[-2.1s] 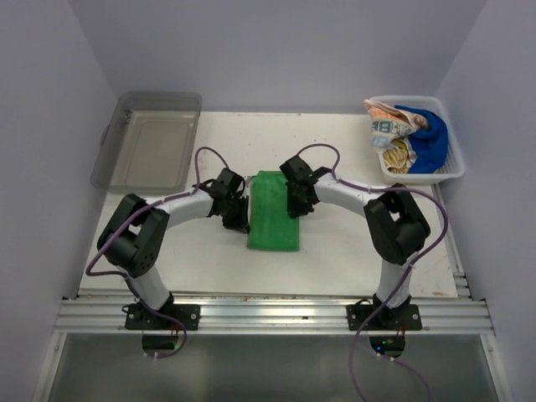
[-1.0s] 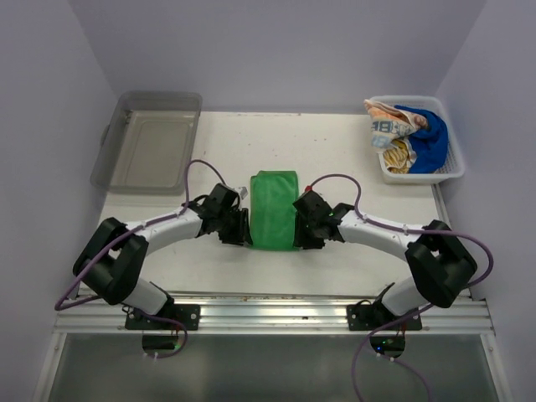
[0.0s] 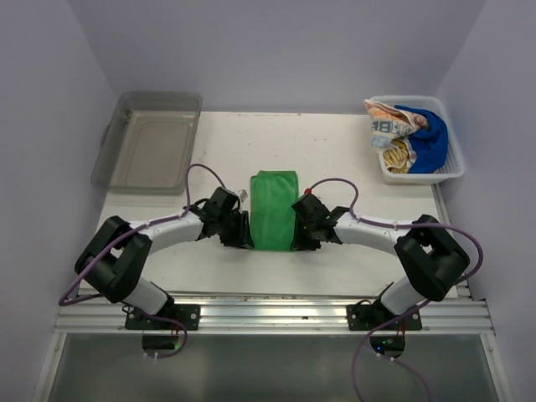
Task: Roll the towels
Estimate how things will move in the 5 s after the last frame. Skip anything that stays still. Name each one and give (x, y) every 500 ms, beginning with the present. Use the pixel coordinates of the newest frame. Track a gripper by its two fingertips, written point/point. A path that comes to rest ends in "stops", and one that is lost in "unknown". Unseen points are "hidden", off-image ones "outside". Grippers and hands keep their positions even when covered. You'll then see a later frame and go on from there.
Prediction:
green towel: (274, 211) (274, 211) (274, 211) (274, 208) (274, 203) (274, 201) (274, 201) (275, 200) stops
robot's left gripper: (246, 246)/(253, 246) (250, 248)/(251, 248) (250, 248)/(250, 248) (253, 237)/(253, 237) (256, 218)/(256, 218) (253, 210)/(253, 210) (247, 207)/(253, 206) (253, 204)/(253, 204) (264, 213)/(264, 213) (266, 209)/(266, 209) (263, 207)/(263, 207)
robot's right gripper: (292, 247)/(297, 248) (293, 247)/(296, 248) (295, 249)/(296, 249) (296, 238)/(296, 238) (295, 222)/(295, 222) (296, 214)/(296, 214) (290, 207)/(301, 209) (289, 208)/(289, 208) (288, 213)/(289, 213) (293, 208)/(293, 208) (282, 202)/(282, 202)

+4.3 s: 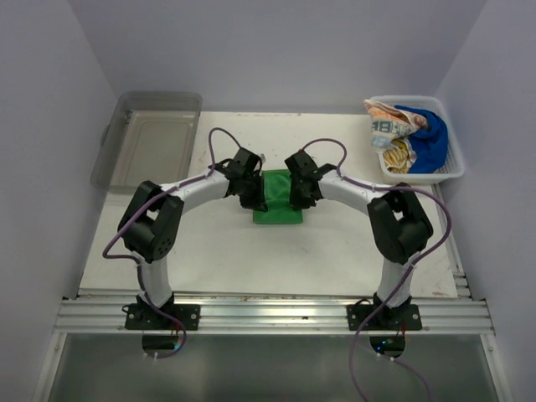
green towel: (277, 197) (277, 197) (276, 197) (276, 198) (280, 205) (285, 212) (287, 217) stops
robot's left gripper: (267, 209)/(267, 209) (264, 206)/(264, 206) (260, 211)/(260, 211) (260, 210)/(260, 210) (264, 207)/(264, 207) (266, 206)/(266, 206) (267, 198)/(267, 198) (253, 187)/(268, 187) (230, 192)/(245, 191) (207, 214)/(222, 210) (206, 222)/(221, 218)
robot's right gripper: (295, 208)/(295, 208) (287, 204)/(287, 204) (281, 204)/(281, 204) (292, 209)/(292, 209) (289, 204)/(289, 204) (285, 224)/(285, 224) (280, 231)/(282, 231) (280, 225)/(292, 225) (266, 214)/(285, 209) (262, 230)/(275, 222) (265, 230)/(272, 227)

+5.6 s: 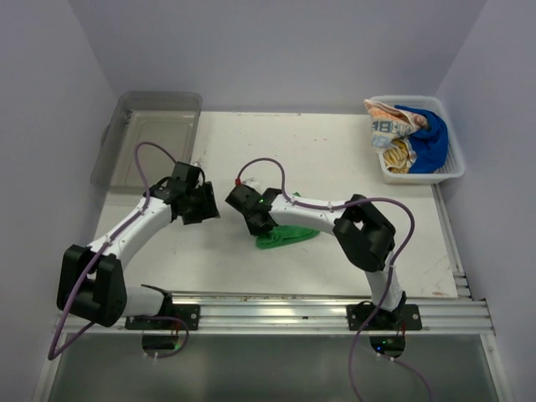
green towel: (284, 222) (281, 224) (277, 226) (274, 229) (273, 227) (271, 226) (269, 226) (266, 227) (265, 230) stops
robot's left gripper: (202, 220)/(219, 216) (207, 220)/(223, 215) (222, 214)/(239, 209) (235, 220)/(251, 215) (248, 217)/(248, 217) (242, 217)/(242, 217) (241, 219)/(241, 219) (241, 220)/(241, 219) (224, 209)/(239, 204) (225, 223)/(246, 215) (236, 225)/(250, 220)
robot's right gripper: (259, 231)/(261, 230) (252, 230)/(254, 229) (252, 234)/(254, 235) (252, 234)/(254, 234) (254, 230)/(262, 231) (247, 232)/(263, 226) (247, 238)/(261, 229) (251, 236)/(252, 236) (249, 242)/(249, 242) (249, 236)/(250, 236) (249, 236)/(250, 236)

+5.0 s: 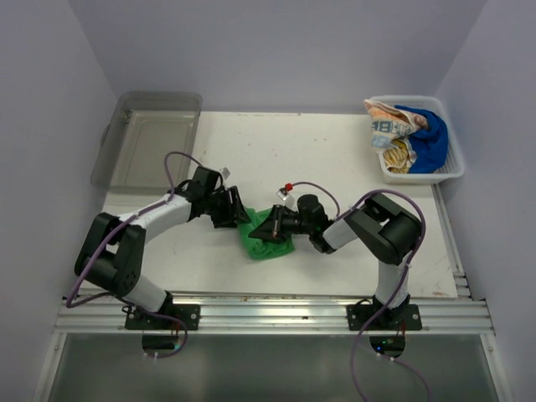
robot's left gripper: (238, 225)/(250, 221) (243, 226)/(243, 226) (239, 227)/(239, 227) (239, 227)/(240, 227) (234, 229)/(246, 224) (236, 217)/(247, 212) (250, 216)/(252, 215) (257, 221)/(258, 220) stops
robot's right gripper: (249, 236)/(250, 236) (251, 233)/(260, 234) (242, 245)/(263, 234) (241, 248)/(256, 237) (252, 246)/(253, 246) (257, 246)/(258, 246) (260, 244)/(261, 244) (261, 240)/(272, 242) (254, 237)/(266, 231) (259, 247)/(270, 240) (259, 250)/(270, 242)

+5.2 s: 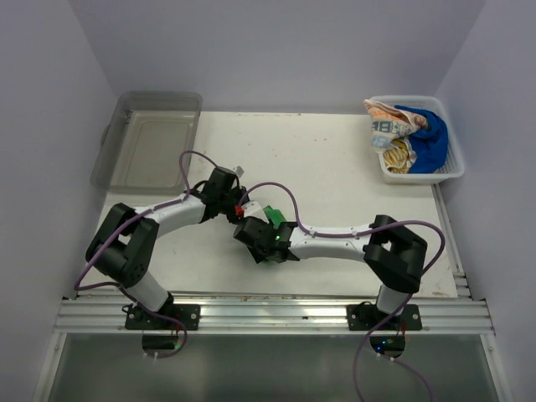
green towel: (267, 233) (266, 232) (265, 232) (265, 232) (260, 233) (254, 231) (251, 230) (251, 230) (251, 230) stops
robot's left gripper: (257, 221)/(260, 220) (251, 218)/(260, 214) (233, 206)/(251, 198) (234, 228)/(252, 220) (242, 228)/(253, 223) (245, 223)/(245, 223) (238, 224)/(238, 224) (238, 225)/(238, 224) (235, 227)/(242, 222) (230, 228)/(248, 216) (237, 232)/(253, 223)
robot's right gripper: (259, 251)/(271, 243) (260, 249)/(268, 244) (261, 246)/(267, 244) (259, 243)/(263, 243) (255, 245)/(259, 245) (256, 242)/(269, 241) (258, 249)/(277, 238) (240, 248)/(257, 233) (250, 243)/(251, 242) (254, 239)/(255, 238) (254, 236)/(254, 236)

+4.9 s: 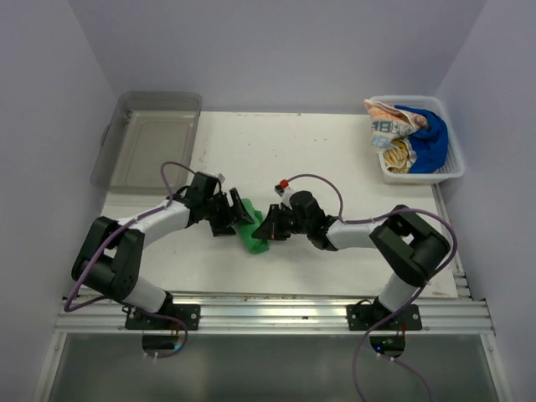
green towel: (252, 226) (251, 224) (250, 224) (250, 224) (250, 223) (251, 222) (251, 220) (252, 221) (252, 221) (232, 194) (202, 155)
robot's left gripper: (236, 232)/(253, 222) (247, 225)/(250, 223) (244, 223)/(247, 222) (244, 223)/(247, 222) (244, 223)/(247, 222) (240, 226)/(249, 220) (236, 225)/(253, 215) (241, 226)/(259, 217) (252, 226)/(259, 223) (243, 212)/(248, 211) (216, 156)/(222, 154)
robot's right gripper: (254, 236)/(254, 236) (257, 233)/(266, 233) (244, 245)/(260, 233) (247, 247)/(266, 230) (239, 239)/(255, 224) (249, 231)/(251, 230) (254, 230)/(255, 229) (255, 229)/(256, 229) (257, 232)/(258, 232) (254, 232)/(272, 231) (270, 227)/(291, 225)

